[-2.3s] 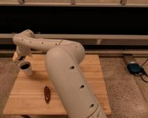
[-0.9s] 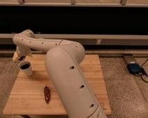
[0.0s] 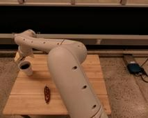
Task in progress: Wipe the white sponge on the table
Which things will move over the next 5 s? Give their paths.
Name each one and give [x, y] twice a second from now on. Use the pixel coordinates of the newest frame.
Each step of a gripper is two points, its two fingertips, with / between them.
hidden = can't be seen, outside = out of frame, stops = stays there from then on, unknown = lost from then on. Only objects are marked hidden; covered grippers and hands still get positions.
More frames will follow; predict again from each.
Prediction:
white sponge: hidden hidden hidden [60, 73] [60, 73] [60, 73] [60, 73] [60, 73] [57, 72] [52, 72] [47, 74]
robot's right gripper: [16, 62]/[32, 57] [26, 66]/[43, 62] [36, 69]/[52, 68] [45, 72]/[60, 71] [48, 73]/[62, 72] [51, 74]/[65, 74] [54, 75]/[66, 74] [58, 75]/[62, 75] [57, 73]/[58, 73] [51, 73]/[52, 73] [47, 74]/[48, 74]

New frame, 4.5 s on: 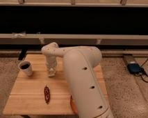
white sponge: [52, 72] [47, 74] [45, 76] [48, 78] [52, 81] [56, 83] [60, 83] [63, 80] hidden hidden hidden
robot's right gripper: [51, 73]/[52, 73] [47, 74]/[48, 74] [45, 77]/[45, 77] [46, 80]/[47, 80] [50, 83]/[51, 83] [56, 84]/[57, 84] [62, 83]/[63, 83] [63, 81]/[64, 81] [62, 74]/[63, 74] [58, 70]/[58, 70] [55, 69]/[56, 69]

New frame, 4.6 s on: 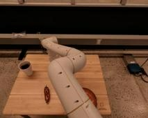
robot's right gripper: [57, 69]/[57, 69] [55, 69]/[56, 69] [50, 68]/[51, 68] [43, 69]/[44, 69] [40, 72]/[41, 71] [41, 75]/[42, 74] [45, 79]/[46, 78] [50, 81]/[51, 81] [53, 81]/[59, 80] [50, 79]/[65, 77] [50, 78]/[65, 76]

